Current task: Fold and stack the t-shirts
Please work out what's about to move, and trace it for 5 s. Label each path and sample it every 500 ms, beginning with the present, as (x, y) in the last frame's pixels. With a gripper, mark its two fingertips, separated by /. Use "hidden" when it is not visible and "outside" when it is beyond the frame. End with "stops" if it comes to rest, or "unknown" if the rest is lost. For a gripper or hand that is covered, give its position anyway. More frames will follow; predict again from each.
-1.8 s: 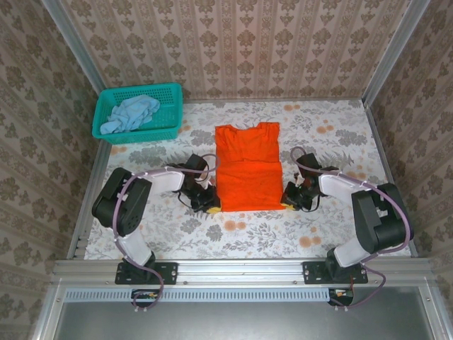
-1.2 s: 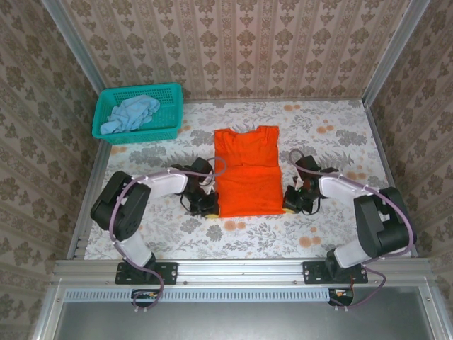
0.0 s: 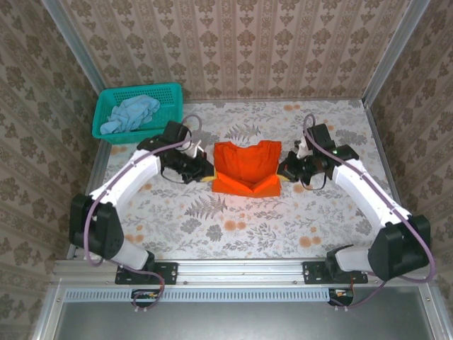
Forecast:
orange t-shirt: (247, 170) (243, 157) (242, 158) (244, 160) (248, 177) (248, 183) (248, 183) (251, 180) (254, 176) stops
robot's left gripper: (215, 177)/(215, 177) (217, 132)/(219, 130) (214, 121)/(222, 114) (225, 169)/(231, 167) (228, 207)/(235, 206) (207, 172)/(218, 167) (211, 169)/(218, 166) (215, 167)/(217, 166) (217, 160)/(217, 160) (212, 153)/(221, 150) (234, 164)/(245, 164)
robot's right gripper: (277, 174)/(277, 175) (276, 139)/(277, 139) (284, 138)/(288, 144) (262, 175)/(264, 177) (271, 188)/(275, 192) (276, 159)/(285, 165) (270, 148)/(278, 152) (270, 155)/(270, 155) (282, 152)/(282, 152) (287, 152)/(292, 156) (290, 160)/(300, 167)

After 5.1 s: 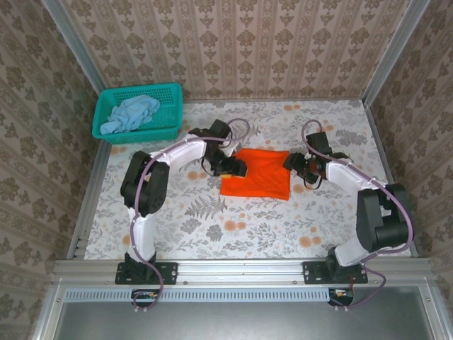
orange t-shirt: (256, 174) (257, 173) (281, 146) (311, 130) (333, 120) (338, 121) stops
robot's left gripper: (230, 176)/(243, 176) (215, 164)/(236, 166) (192, 167)/(216, 167) (189, 173)/(214, 172) (191, 167)/(216, 166) (193, 167)/(217, 165) (193, 167)/(218, 166) (184, 143)/(210, 143) (127, 152)/(154, 144) (123, 173)/(147, 166) (132, 164)/(156, 160)
robot's right gripper: (287, 166)/(300, 174) (282, 173)/(287, 175) (305, 138)/(305, 139) (343, 121)/(343, 121) (357, 113)/(358, 113) (362, 117)/(364, 117) (356, 111)/(373, 118) (327, 94)/(351, 103) (314, 141)/(340, 148) (315, 167)/(341, 171) (307, 153)/(332, 155)

